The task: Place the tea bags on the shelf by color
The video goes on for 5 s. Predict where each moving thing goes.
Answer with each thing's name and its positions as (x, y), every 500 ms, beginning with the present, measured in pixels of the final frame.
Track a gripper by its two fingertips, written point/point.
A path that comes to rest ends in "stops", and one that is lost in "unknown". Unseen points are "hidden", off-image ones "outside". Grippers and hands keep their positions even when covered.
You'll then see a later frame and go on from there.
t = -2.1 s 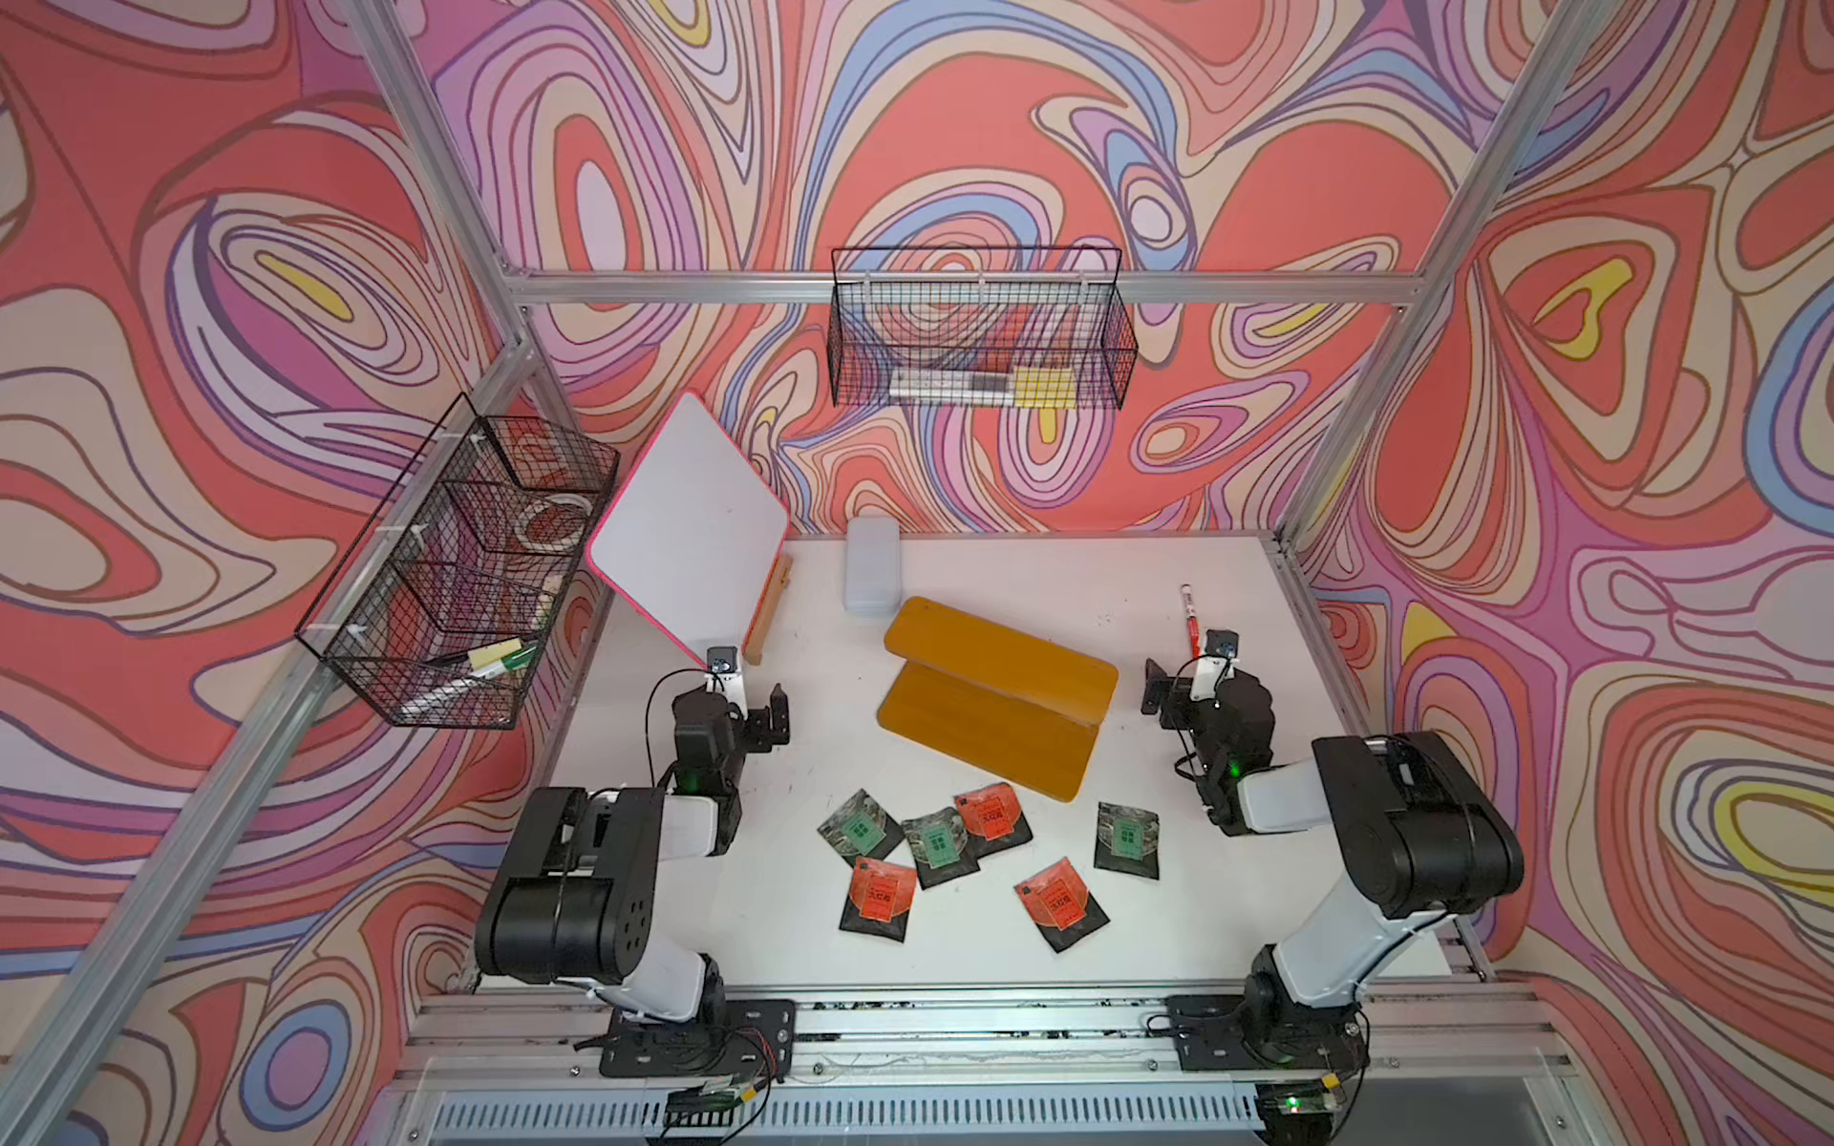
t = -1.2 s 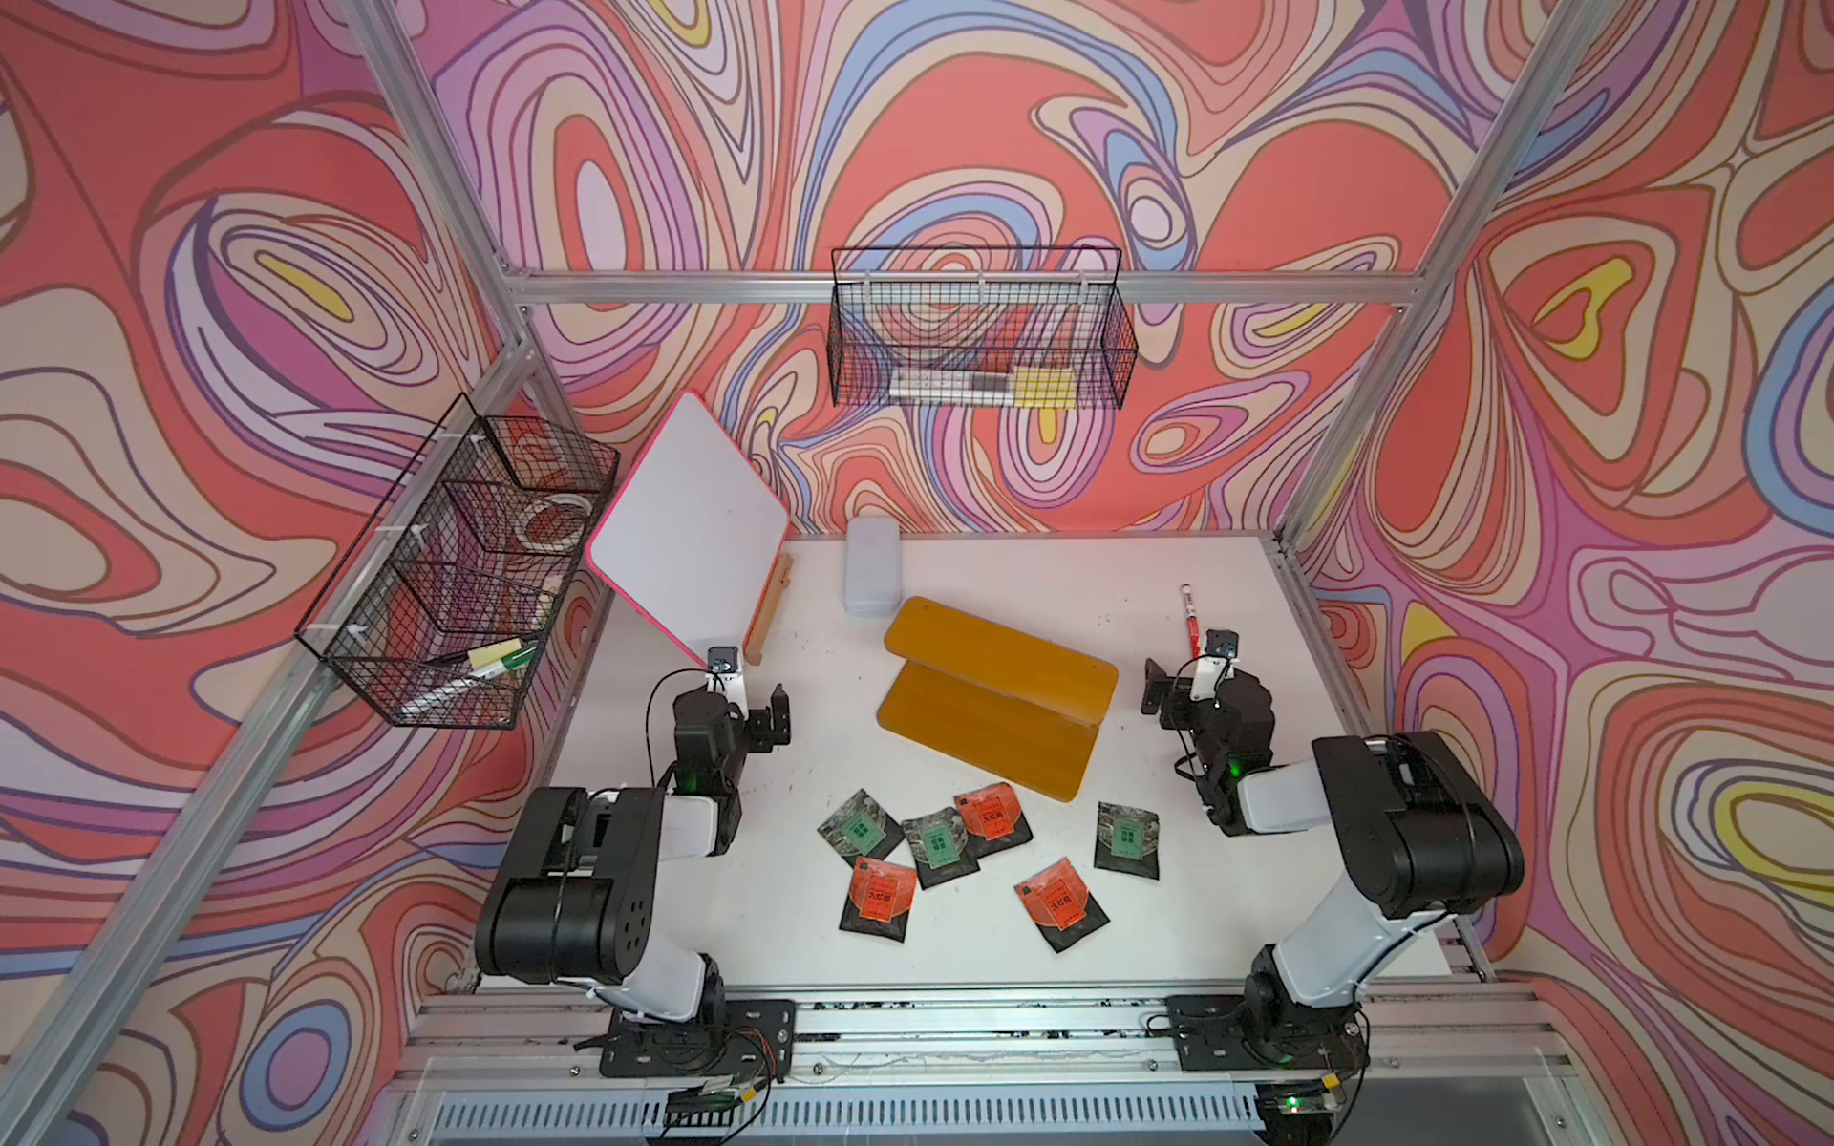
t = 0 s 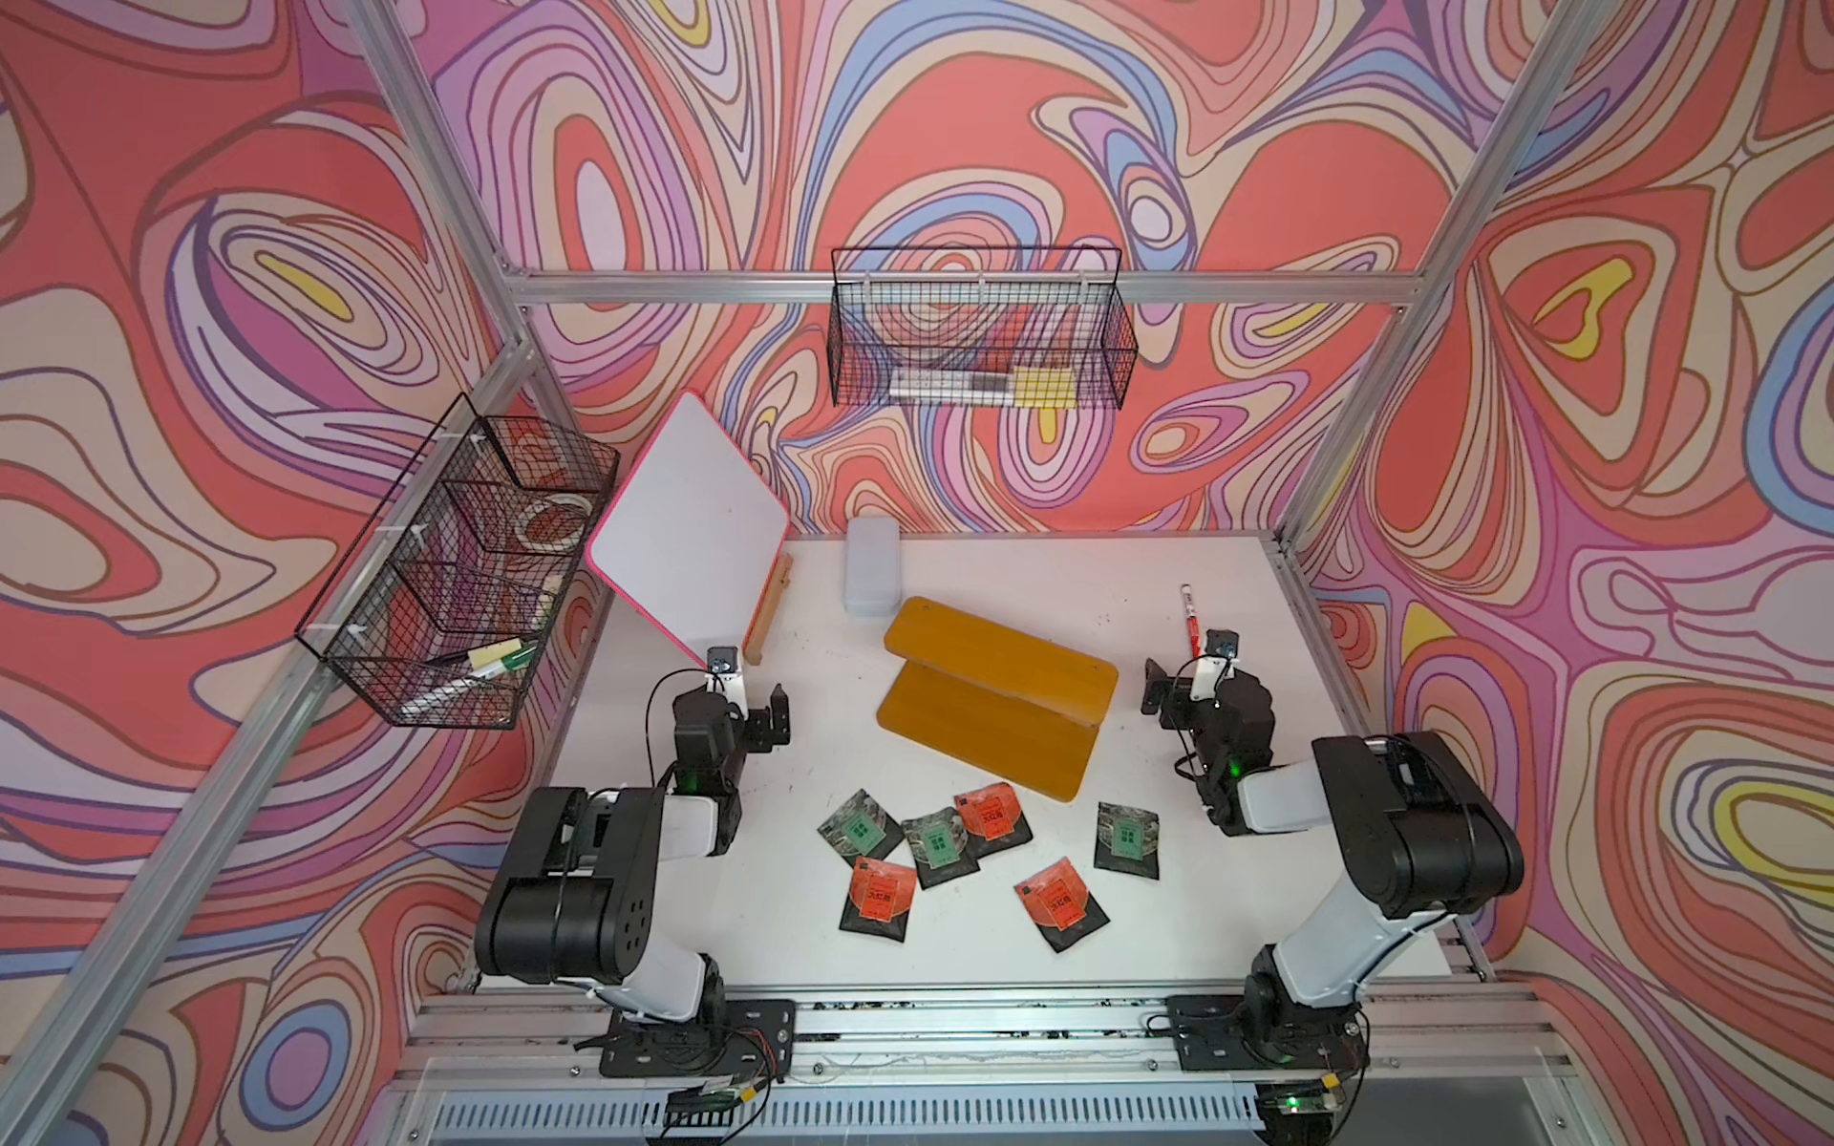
robot's left gripper: (711, 687)/(780, 688) (666, 664)/(740, 647) (689, 670)/(757, 643) (761, 668)/(823, 650) (803, 658)/(864, 643) (814, 655)/(874, 641) (828, 650)/(885, 636) (836, 646)/(892, 631) (844, 637)/(900, 623) (851, 637)/(908, 625) (857, 642)/(913, 631)
robot's right gripper: (1150, 664)/(1218, 667) (1191, 609)/(1264, 626) (1173, 626)/(1240, 649) (1158, 674)/(1223, 703) (1128, 699)/(1194, 725) (1114, 683)/(1182, 707) (1106, 671)/(1173, 695) (1089, 653)/(1153, 675) (1080, 639)/(1143, 661) (1084, 641)/(1149, 663) (1097, 665)/(1165, 687)

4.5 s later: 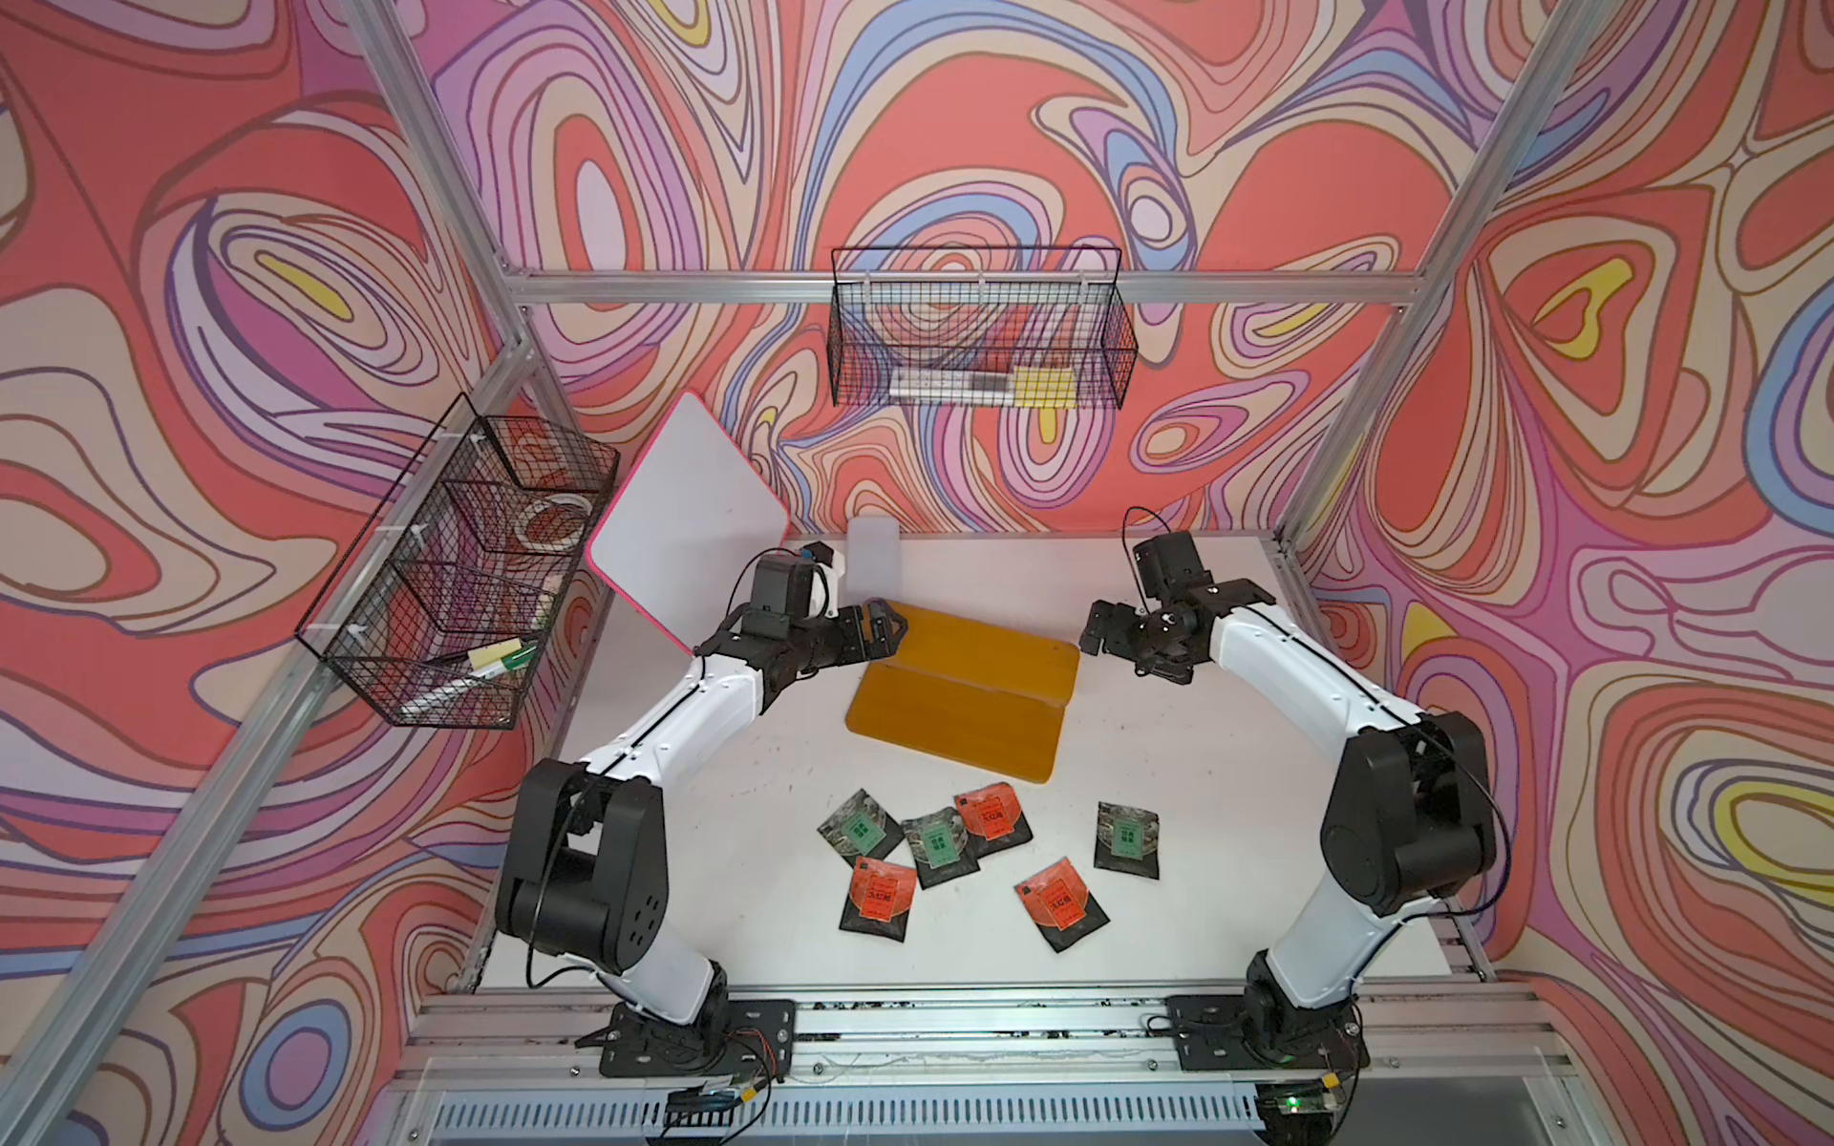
robot's left gripper: (851, 637)/(908, 625) (857, 642)/(913, 631) (857, 644)/(915, 635) (851, 658)/(910, 648) (852, 667)/(911, 656) (863, 670)/(923, 661) (819, 683)/(884, 673) (852, 748)/(913, 746) (875, 769)/(935, 769) (879, 772)/(939, 773) (911, 790)/(972, 795)
robot's right gripper: (1084, 641)/(1149, 663) (1097, 665)/(1165, 687) (1089, 672)/(1157, 693) (1079, 649)/(1146, 669) (1073, 634)/(1138, 653) (1096, 636)/(1163, 657) (1122, 689)/(1191, 711) (1124, 767)/(1187, 792) (1127, 812)/(1178, 838) (1118, 829)/(1166, 857) (1093, 821)/(1134, 846)

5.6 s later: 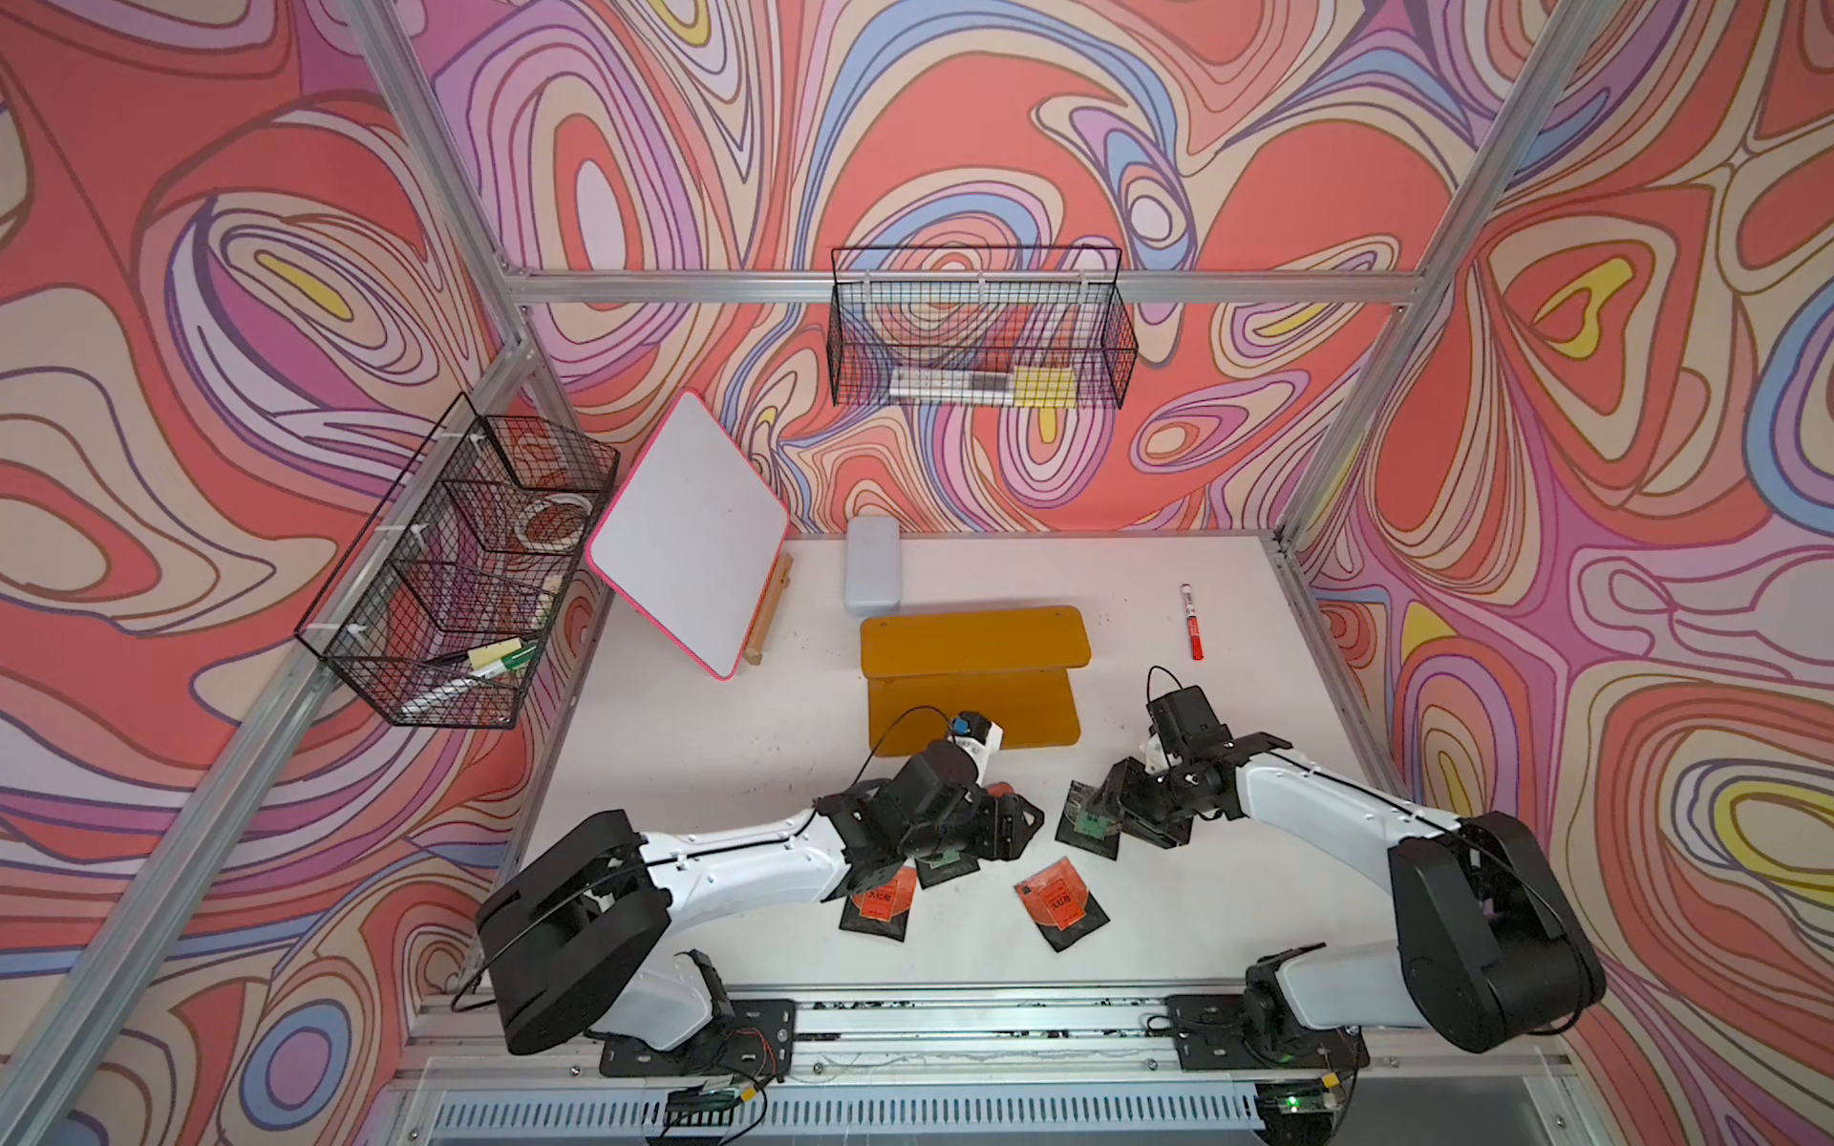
green tea bag: (1092, 819) (1085, 816) (1079, 813) (1075, 809) (1075, 806) (1075, 802) (1075, 798) (1081, 766) (1083, 723) (1041, 674) (964, 654)
robot's left gripper: (1000, 811)/(1043, 820) (1031, 820)/(1066, 826) (1040, 822)/(1073, 827) (1044, 824)/(1076, 829) (1046, 824)/(1078, 828) (1046, 824)/(1078, 828) (1045, 824)/(1078, 828) (1029, 794)/(1084, 799) (976, 759)/(1047, 768) (888, 737)/(963, 744) (809, 719)/(885, 713)
robot's right gripper: (1091, 809)/(1124, 829) (1078, 795)/(1107, 814) (1084, 799)/(1112, 817) (1081, 803)/(1108, 820) (1074, 803)/(1099, 822) (1080, 799)/(1095, 811) (1091, 805)/(1093, 807) (1104, 778)/(1106, 779) (1100, 729)/(1101, 730) (1060, 681)/(1062, 681) (977, 656)/(979, 656)

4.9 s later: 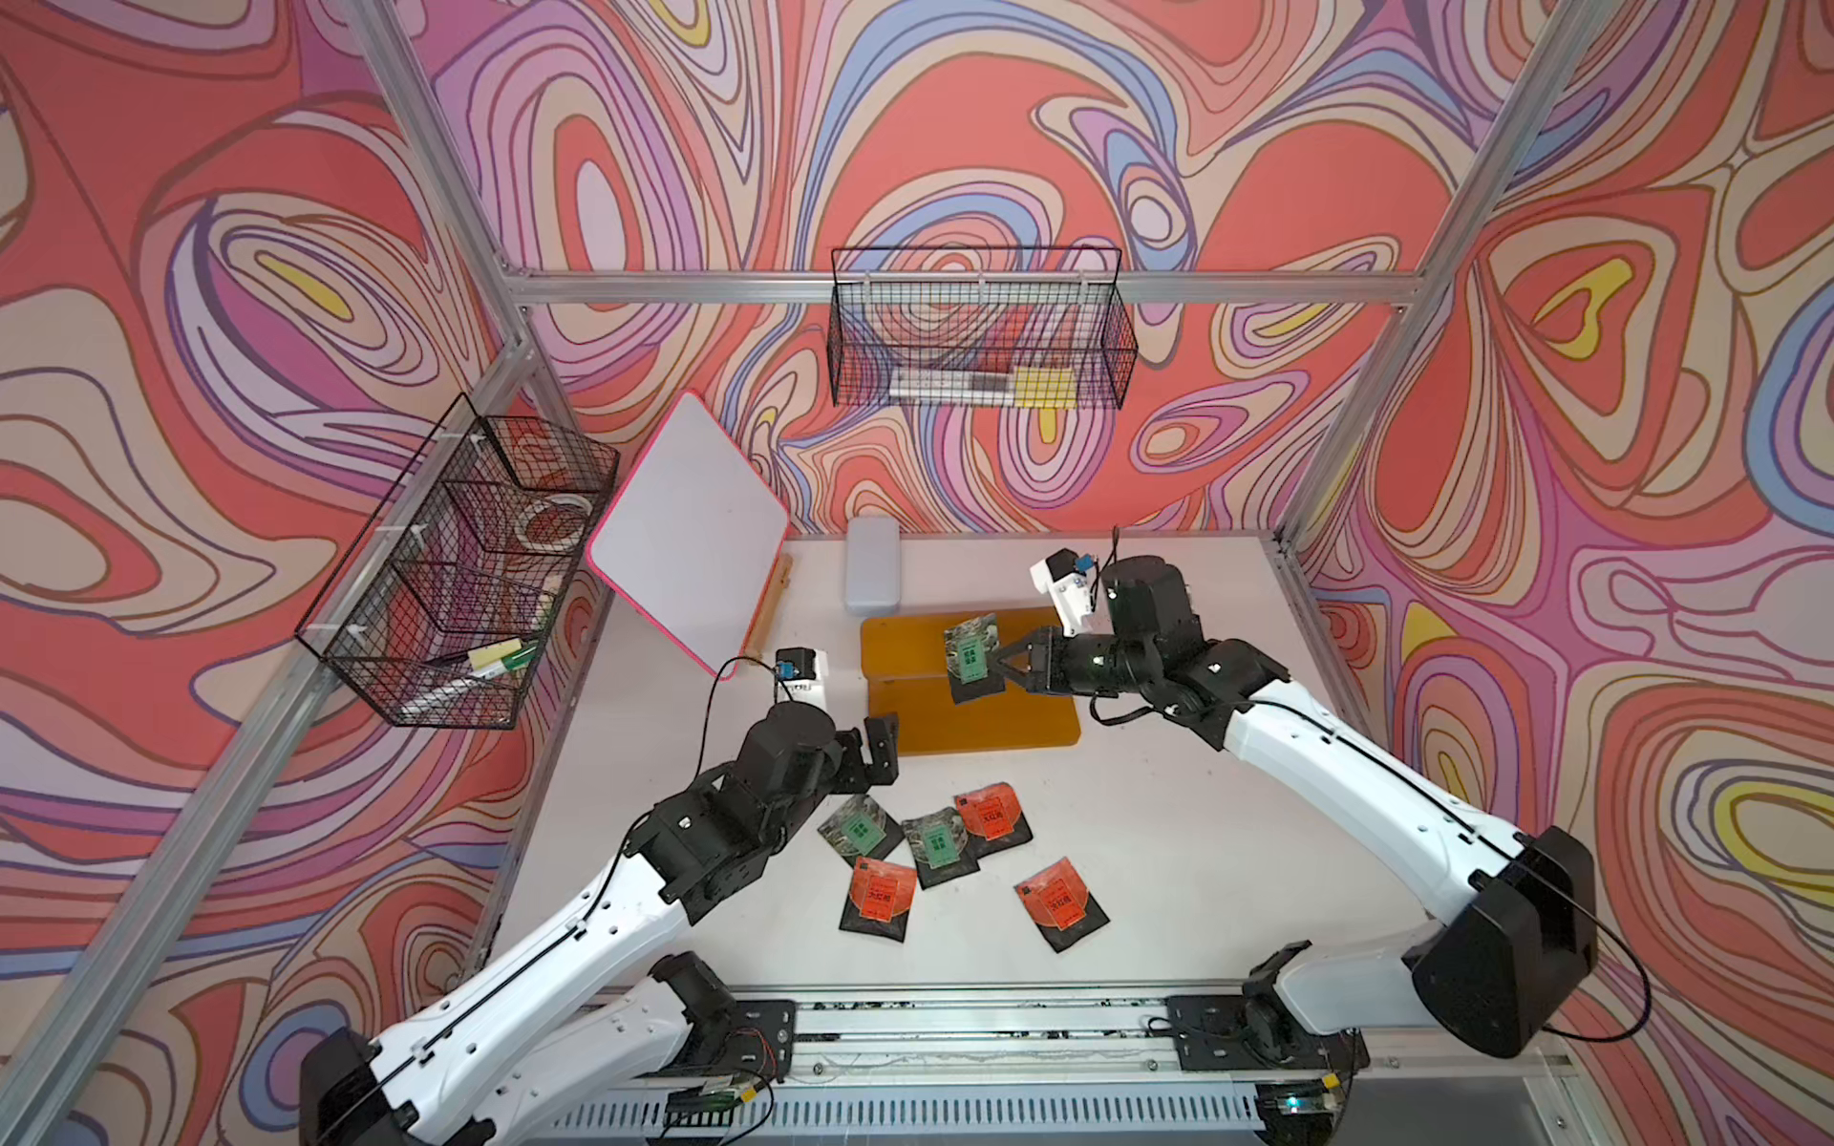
green tea bag: (974, 656) (929, 640) (903, 628) (892, 636) stops
robot's left gripper: (820, 721)/(896, 717) (793, 718)/(866, 707) (782, 701)/(852, 683) (782, 696)/(851, 677) (781, 693)/(850, 675) (782, 695)/(851, 677) (783, 695)/(851, 677) (783, 694)/(851, 676) (786, 694)/(854, 676) (832, 758)/(889, 743) (858, 837)/(912, 823)
robot's right gripper: (990, 661)/(991, 661) (943, 640)/(945, 640) (911, 628)/(914, 629) (904, 635)/(906, 636) (910, 644)/(912, 645) (914, 649)/(917, 649) (914, 643)/(921, 646) (910, 639)/(927, 645) (927, 637)/(948, 643) (974, 660)/(998, 664) (989, 759)/(1009, 760)

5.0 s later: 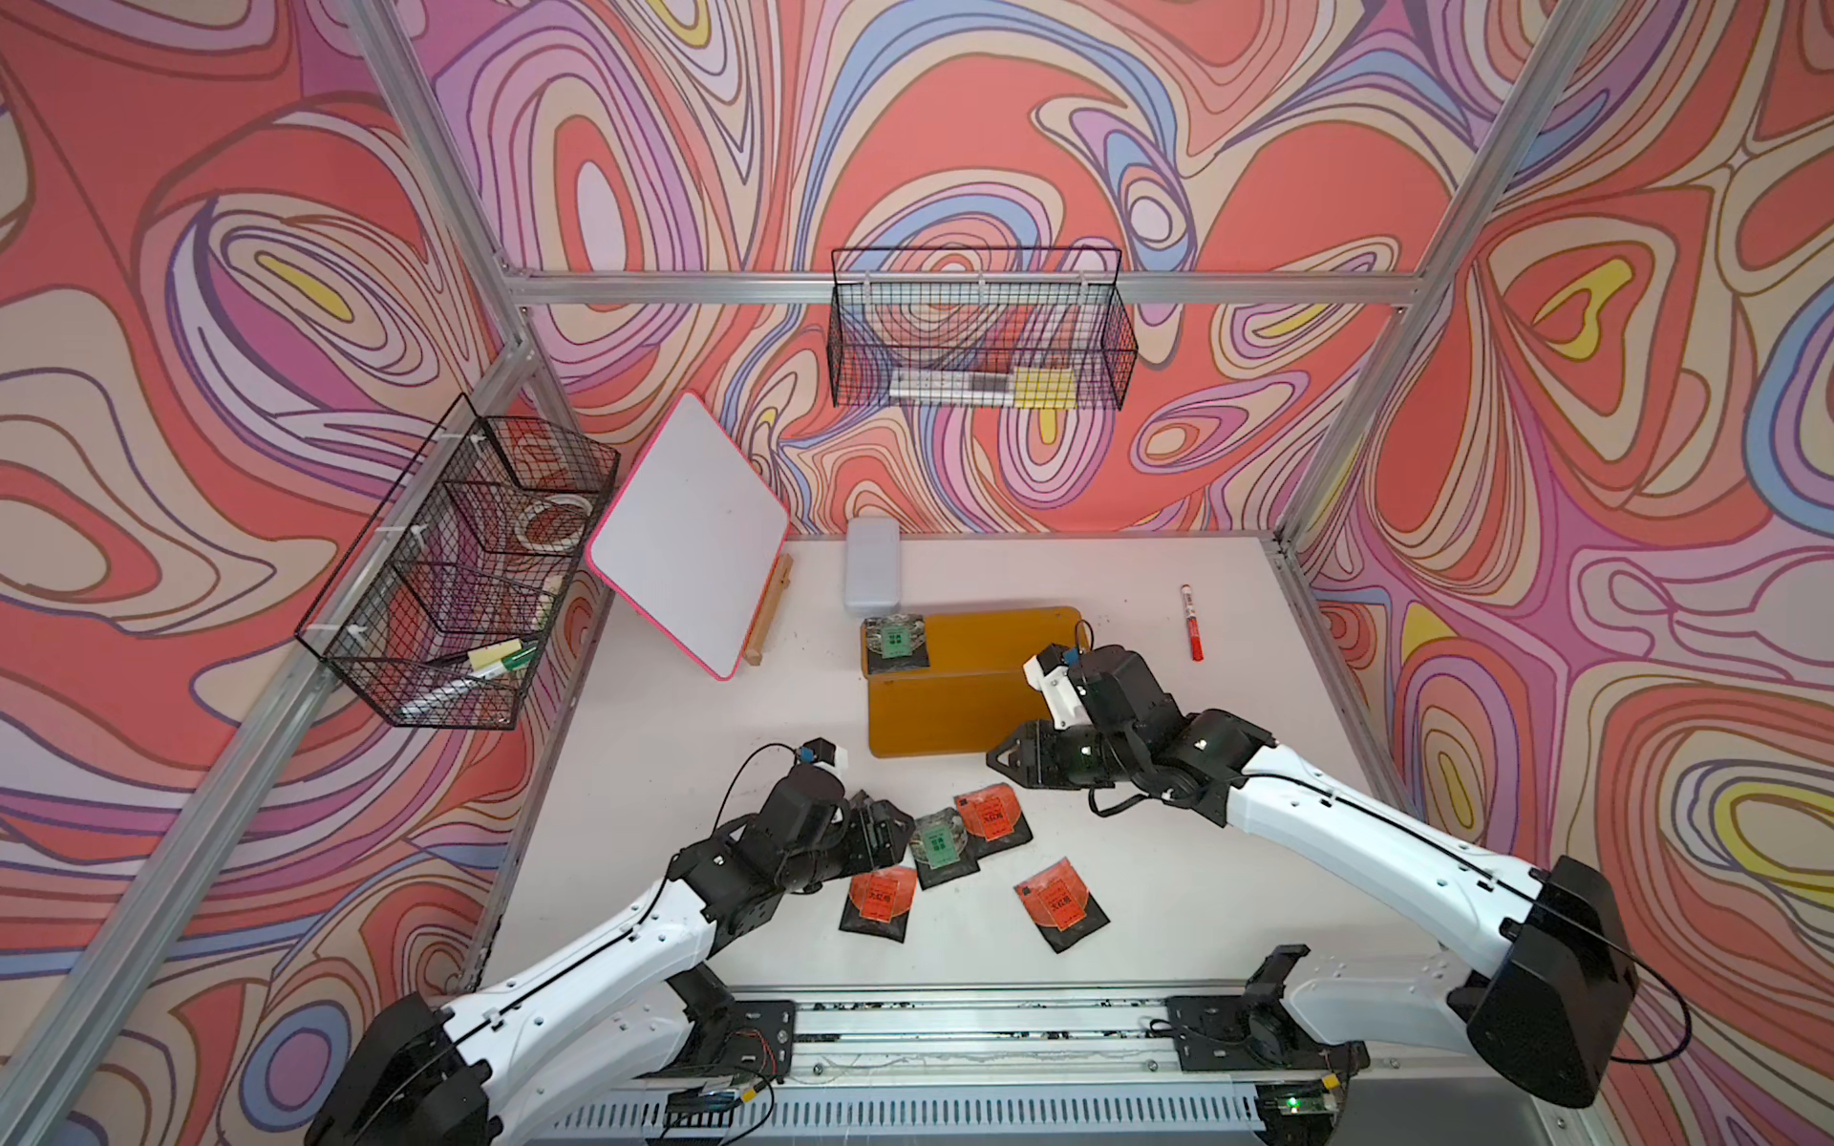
green tea bag: (940, 845) (940, 845) (940, 845) (940, 845) (938, 842) (933, 837) (931, 831) (940, 796) (948, 761) (953, 736) (957, 711)
robot's left gripper: (858, 837)/(912, 823) (881, 842)/(929, 830) (891, 846)/(934, 834) (897, 844)/(940, 833) (909, 838)/(949, 827) (913, 840)/(938, 833) (923, 836)/(925, 835) (927, 804)/(930, 804) (941, 738)/(943, 738) (940, 726)/(942, 726) (941, 717)/(942, 718)
robot's right gripper: (989, 759)/(1009, 760) (978, 830)/(986, 832) (970, 841)/(973, 842) (975, 852)/(978, 853) (965, 849)/(968, 849) (965, 848)/(967, 849) (965, 847)/(970, 848) (967, 794)/(996, 794) (981, 771)/(1009, 764) (982, 729)/(996, 728) (976, 714)/(978, 714)

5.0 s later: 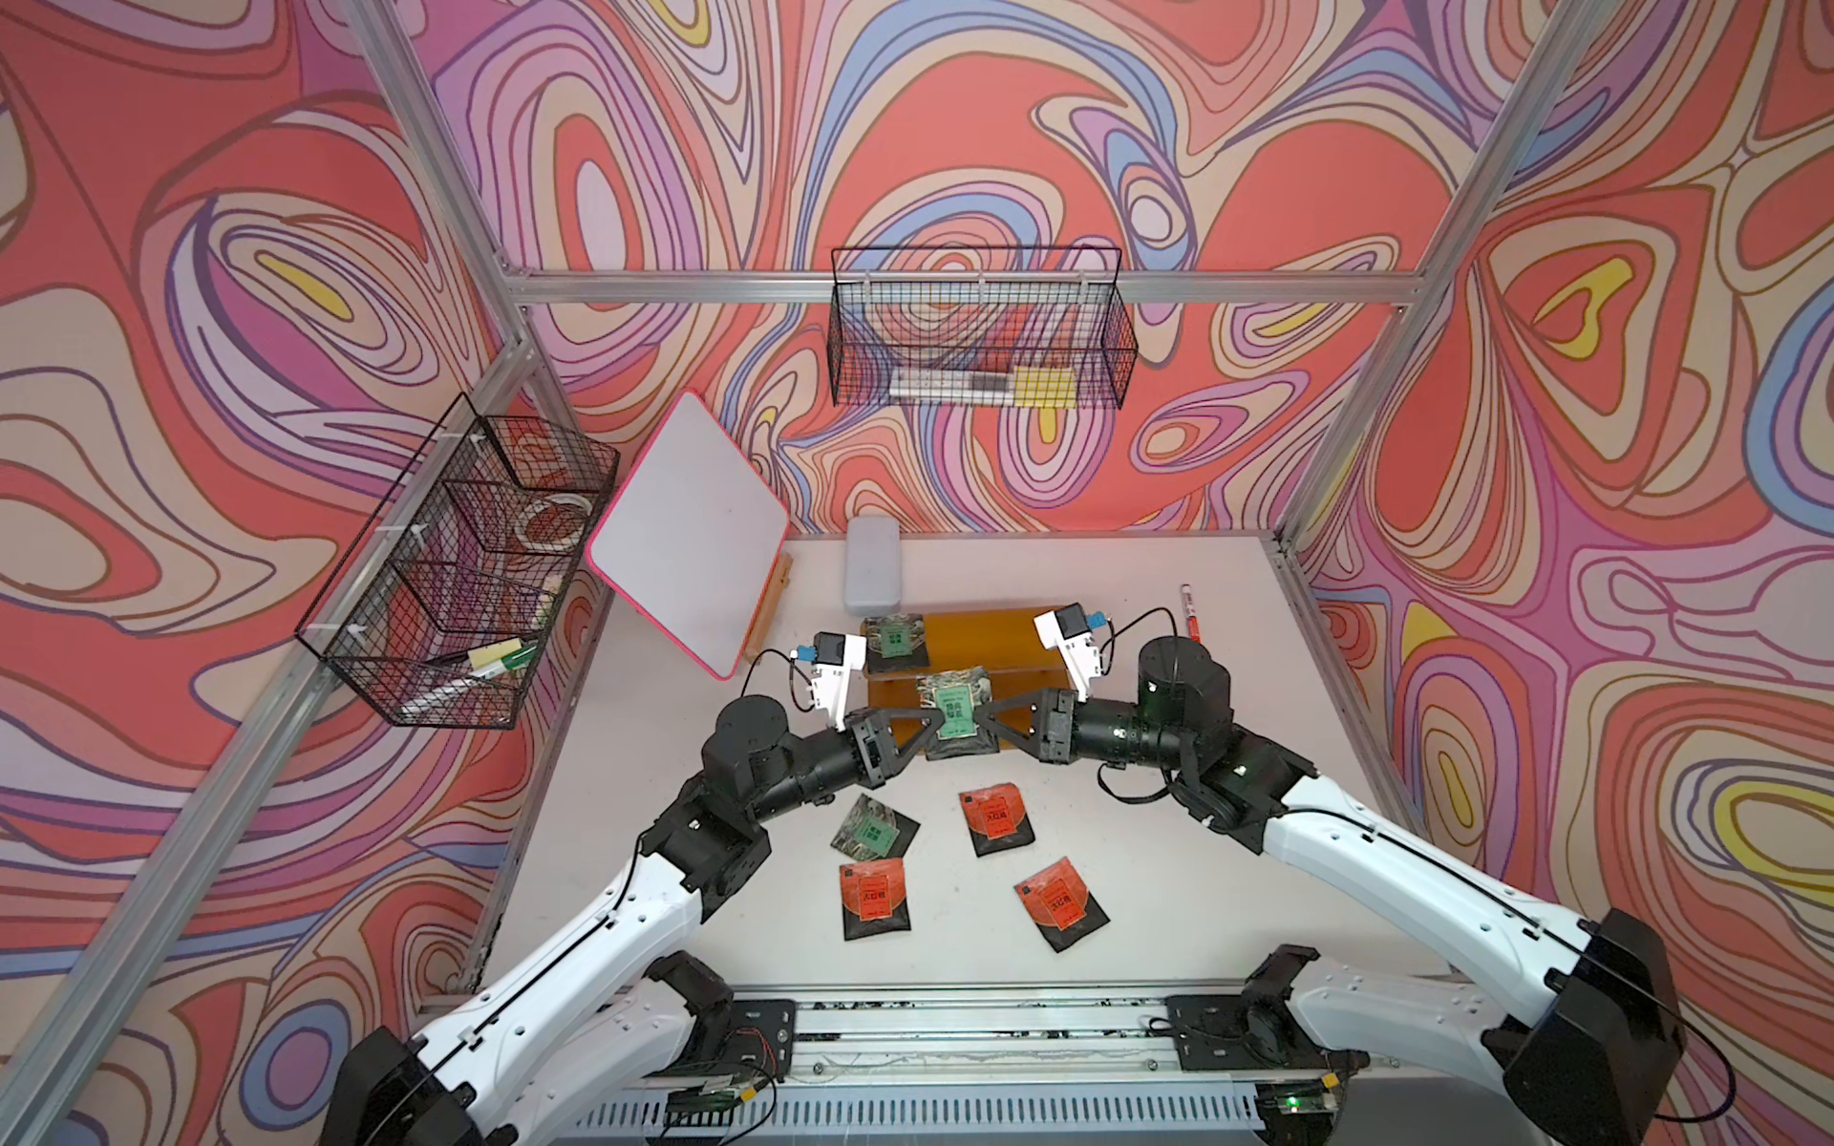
green tea bag: (957, 711) (963, 666) (967, 638) stops
robot's left gripper: (941, 717)/(942, 718) (906, 699)/(945, 690) (838, 693)/(902, 682) (825, 706)/(893, 698) (821, 717)/(889, 709) (821, 718)/(888, 709) (819, 726)/(886, 717) (818, 727)/(885, 718) (818, 727)/(885, 717) (812, 752)/(879, 742) (813, 830)/(876, 813)
robot's right gripper: (976, 714)/(978, 714) (973, 686)/(974, 686) (984, 637)/(986, 637) (987, 632)/(989, 633) (979, 629)/(981, 630) (979, 633)/(981, 634) (980, 634)/(983, 635) (979, 636)/(986, 640) (979, 633)/(992, 639) (996, 637)/(1016, 643) (1023, 688)/(1049, 691)

